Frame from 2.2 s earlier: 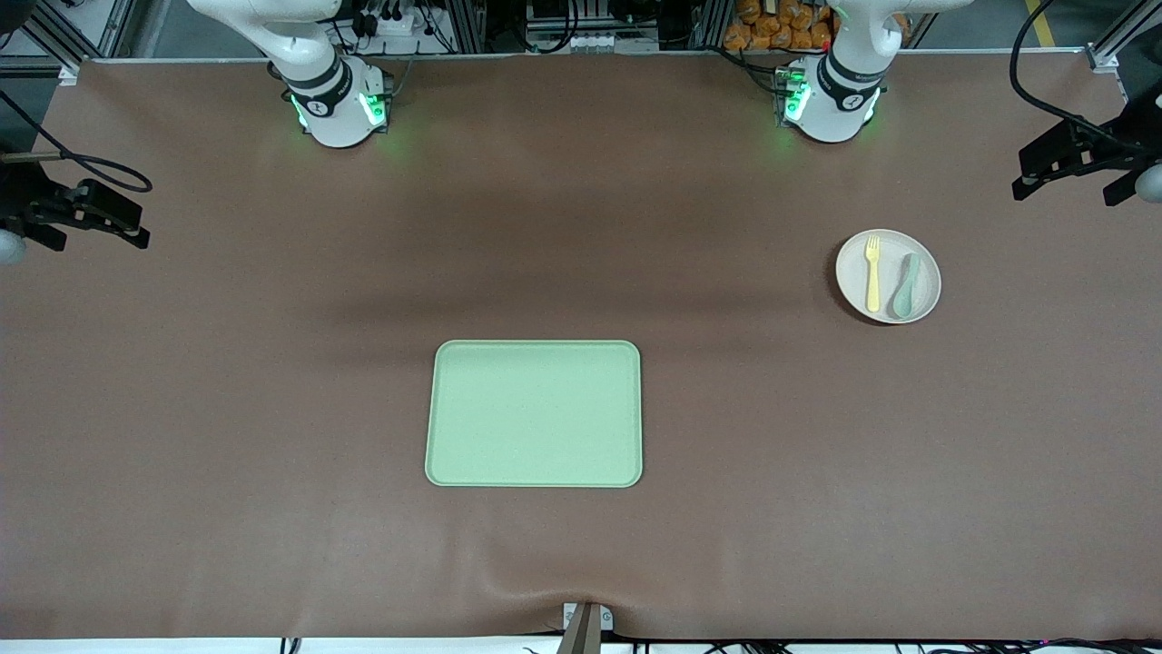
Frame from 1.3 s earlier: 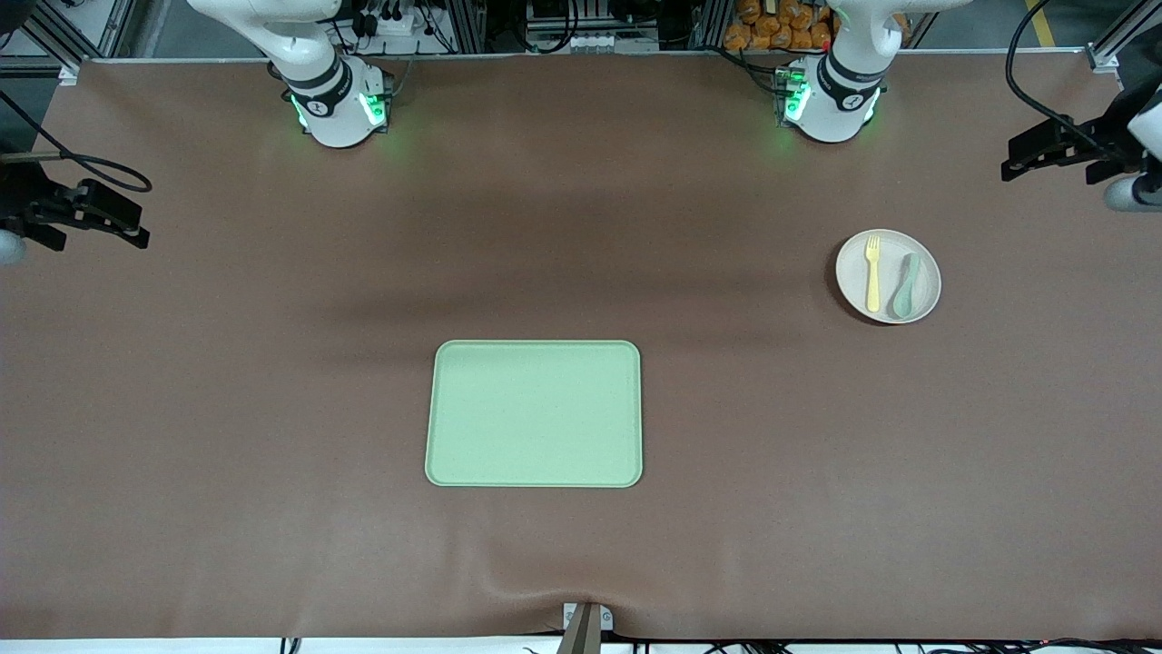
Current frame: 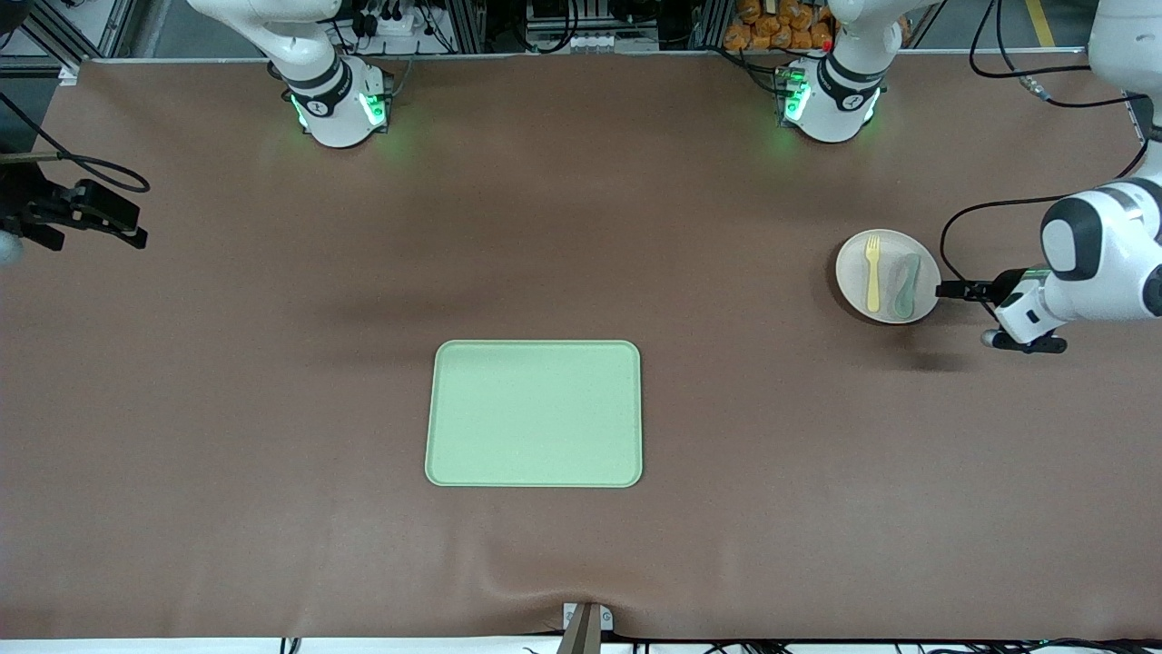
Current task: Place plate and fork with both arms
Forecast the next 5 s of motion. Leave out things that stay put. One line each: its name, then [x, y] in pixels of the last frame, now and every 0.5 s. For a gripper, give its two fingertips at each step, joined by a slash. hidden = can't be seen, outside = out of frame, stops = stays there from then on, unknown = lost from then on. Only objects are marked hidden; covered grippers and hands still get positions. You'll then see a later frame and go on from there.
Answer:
round beige plate: [888, 276] [888, 276] [888, 276] [887, 277] [880, 287] [856, 322] [812, 365] [650, 393] [575, 416] [560, 417] [556, 414]
yellow fork: [873, 273] [873, 273] [873, 273] [874, 273] [870, 282] [842, 319] [797, 364] [637, 393] [559, 417] [544, 419] [542, 419]
grey-green spoon: [906, 285] [906, 285] [906, 285] [907, 286] [902, 297] [879, 328] [838, 368] [679, 393] [601, 414] [585, 415] [579, 405]
robot's left gripper: [940, 291]/[984, 295] [929, 289]/[970, 296] [930, 285]/[970, 294] [924, 286]/[951, 292] [923, 292]/[929, 293] [904, 321]/[907, 322] [868, 362]/[871, 362] [697, 385]/[700, 385] [606, 405]/[609, 405] [606, 404]/[609, 404] [593, 397]/[616, 396]

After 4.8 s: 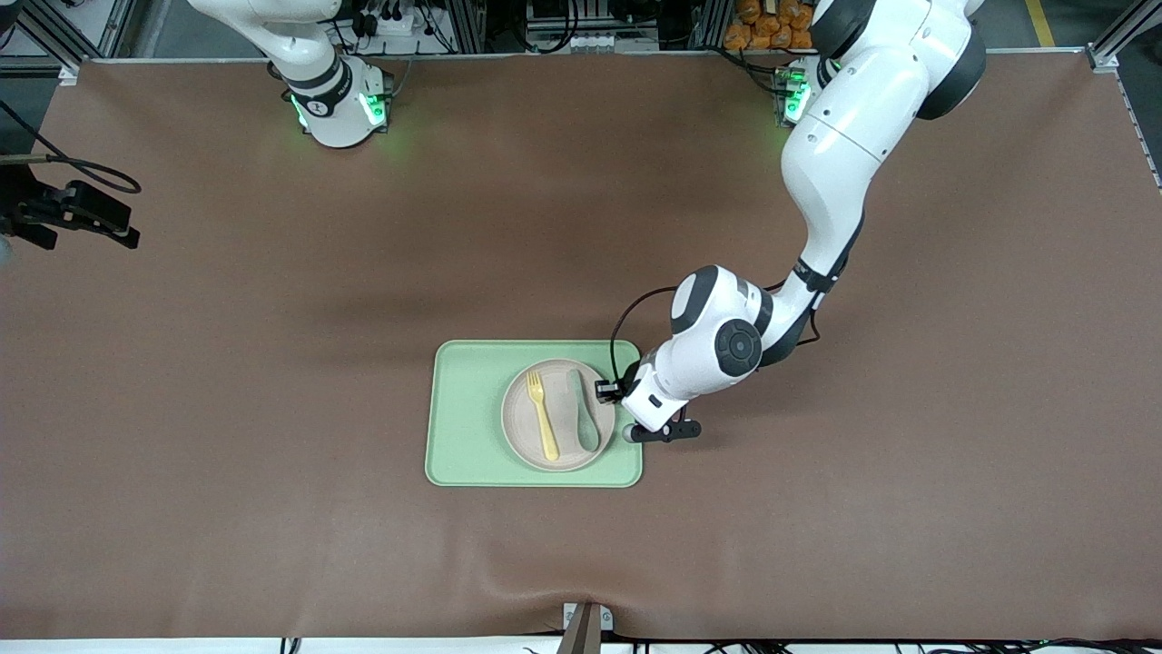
grey-green spoon: [583, 411] [573, 397] stops
robot's left gripper: [601, 398]/[611, 398] [599, 407]/[642, 406] [743, 407]/[799, 406] [880, 348]/[946, 350] [1009, 278]/[1087, 275] [1091, 219]/outside [1090, 201]/outside [1084, 150]/outside [1055, 144]/[1142, 147] [1020, 169]/[1104, 174] [1020, 204]/[1104, 207]
robot's right gripper: [57, 242]/[134, 241] [57, 244]/[134, 243] [103, 268]/[175, 262] [243, 341]/[306, 321] [348, 397]/[403, 366] [423, 449]/[468, 411] [486, 459]/[521, 425] [521, 453]/[548, 424] [530, 451]/[554, 425] stops

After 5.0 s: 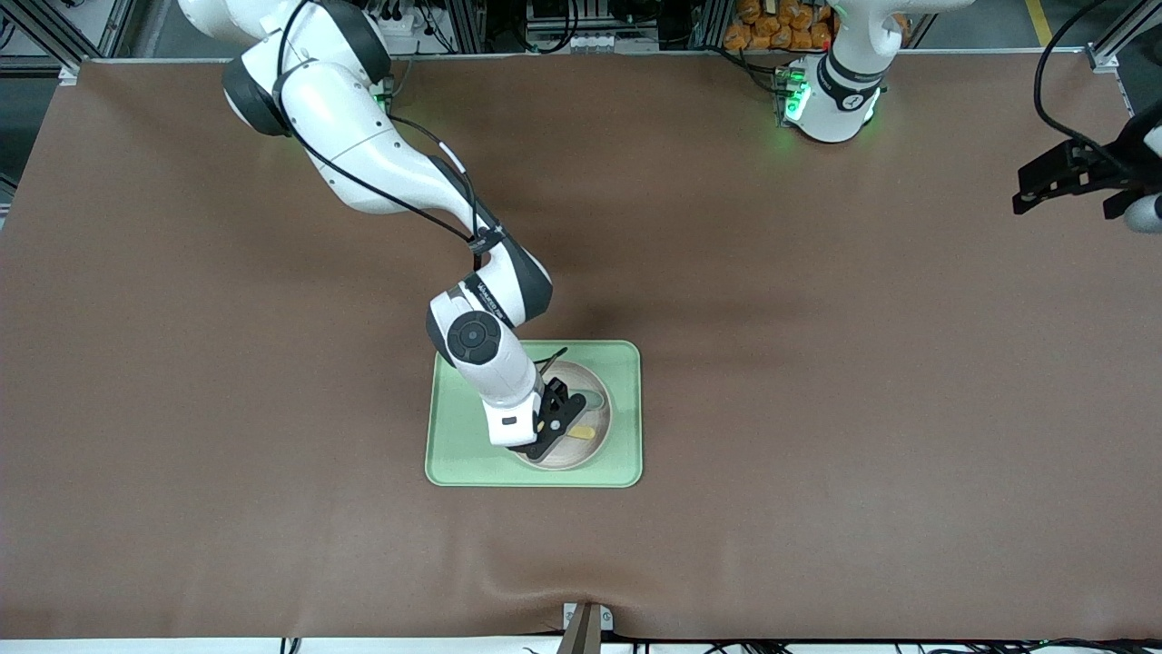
yellow fork: [550, 429] [549, 430] [547, 433] [525, 441] [480, 443] [467, 435] [473, 425] stops
robot's left gripper: [1019, 207]/[1103, 210] [993, 226]/[1073, 231] [991, 231]/[1070, 231] [983, 231]/[1061, 230] [981, 231]/[1058, 229] [986, 227]/[1064, 225] [971, 211]/[1049, 210] [973, 216]/[1051, 216] [969, 222]/[1046, 223] [974, 218]/[1053, 227] [978, 219]/[1056, 226]
robot's right gripper: [537, 445]/[558, 422] [544, 439]/[553, 429] [549, 439]/[552, 436] [539, 439]/[543, 436] [466, 450]/[470, 449] [477, 431]/[481, 431] [476, 423]/[479, 422] [455, 427]/[479, 425] [415, 435]/[455, 427] [317, 435]/[367, 421] [179, 383]/[241, 376]

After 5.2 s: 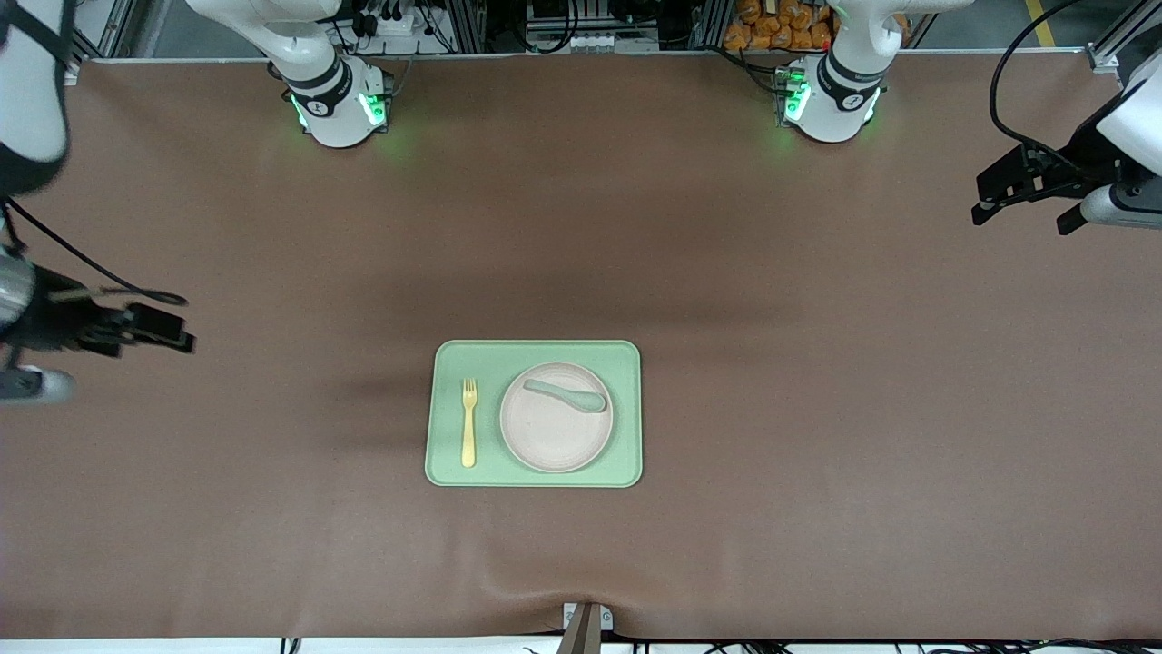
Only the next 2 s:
robot's right gripper: [119, 348]/[188, 344] [15, 249]/[97, 252] [61, 258]/[137, 262] [102, 256]/[177, 260] [84, 250]/[159, 254]

